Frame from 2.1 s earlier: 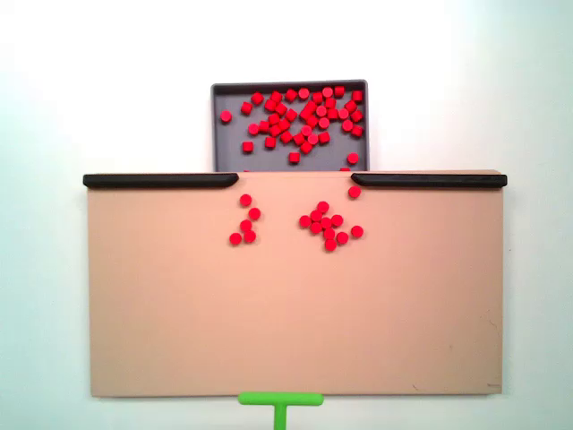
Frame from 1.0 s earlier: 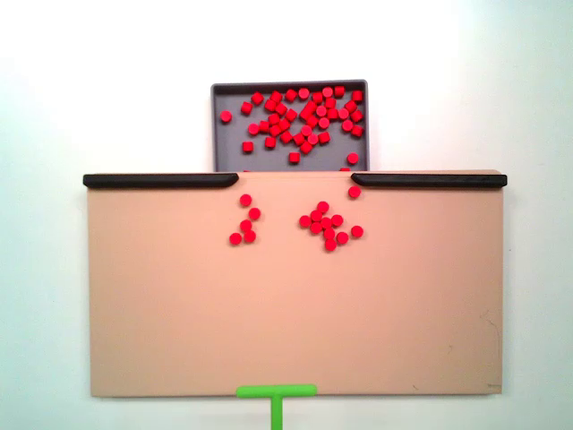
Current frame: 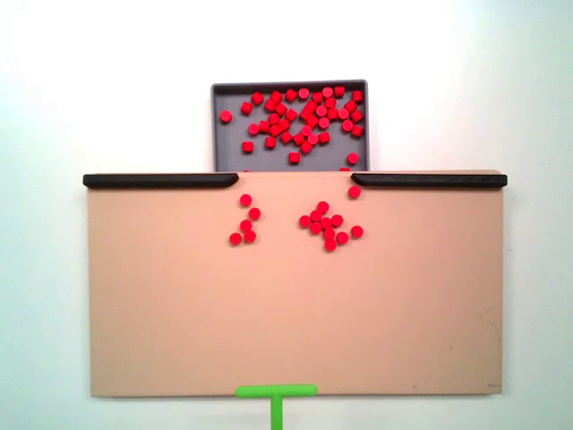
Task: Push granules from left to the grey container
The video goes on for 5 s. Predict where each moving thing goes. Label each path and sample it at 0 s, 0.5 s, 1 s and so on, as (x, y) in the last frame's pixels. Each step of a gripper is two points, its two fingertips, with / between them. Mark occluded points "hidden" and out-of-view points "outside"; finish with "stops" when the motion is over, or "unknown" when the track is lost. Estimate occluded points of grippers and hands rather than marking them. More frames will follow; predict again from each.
green T-shaped pusher: (277, 423) (277, 423) (256, 412) (222, 394) (217, 333) (164, 302) (156, 288) (152, 255) (169, 245) (181, 232) (189, 229)
black robot gripper: outside outside outside outside (161, 367)/(191, 394) (105, 315)/(123, 348) (98, 286)/(106, 322) (96, 242)/(100, 279) (117, 231)/(119, 266) (131, 217)/(132, 252) (139, 215)/(140, 249)

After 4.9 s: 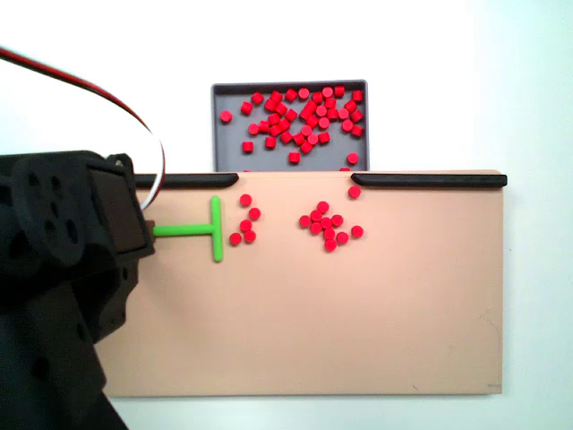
green T-shaped pusher: (187, 230) (195, 226) (207, 223) (215, 219) (220, 214) (226, 209) (234, 203) (240, 197) (244, 189) (245, 180) (239, 232)
red cylindrical granule: (245, 200) (245, 200) (246, 200) (252, 198) (257, 197) (263, 194) (270, 192) (278, 188) (285, 182) (297, 169) (303, 161)
red cylindrical granule: (254, 214) (254, 214) (254, 214) (255, 213) (259, 211) (266, 208) (274, 205) (283, 200) (291, 195) (295, 192) (295, 192)
red cylindrical granule: (245, 226) (245, 226) (248, 226) (255, 225) (261, 223) (269, 220) (278, 216) (285, 213) (290, 211) stops
red cylindrical granule: (235, 239) (236, 239) (246, 238) (255, 238) (263, 236) (267, 234) stops
red cylindrical granule: (250, 236) (250, 236) (258, 236) (267, 235) (274, 235) (278, 235) stops
red cylindrical granule: (294, 158) (294, 158) (294, 158) (294, 158) (294, 158) (294, 158) (294, 158) (294, 158) (294, 158) (270, 147) (254, 140)
red cylindrical granule: (248, 147) (248, 147) (248, 147) (248, 147) (248, 147) (248, 147) (248, 147) (248, 147) (248, 147) (243, 142) (239, 132)
black robot gripper: (138, 216)/(139, 250) (145, 213)/(147, 247) (161, 209)/(162, 243) (172, 207)/(174, 240) (178, 205)/(183, 237) (185, 203)/(192, 234) (194, 200)/(203, 231) (201, 196)/(212, 226) (208, 190)/(221, 219) (210, 186)/(227, 212) (209, 260)/(236, 277)

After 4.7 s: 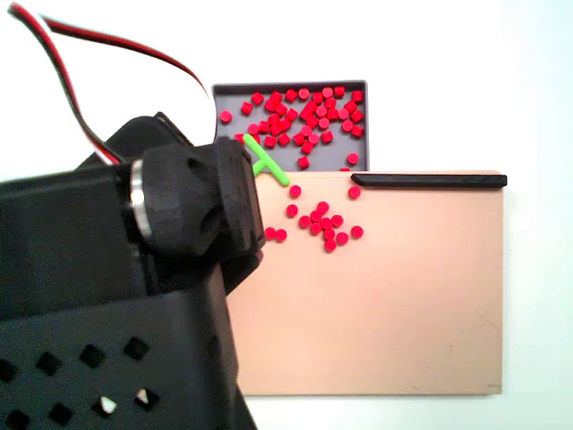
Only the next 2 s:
green T-shaped pusher: (244, 176) (237, 270) (243, 350) (288, 371) (281, 371)
red cylindrical granule: (240, 139) (238, 127) (236, 117) stops
black robot gripper: (209, 185)/(228, 210) (208, 310)/(241, 323) (219, 415)/(262, 416) (265, 428)/(305, 428) (259, 428)/(299, 428)

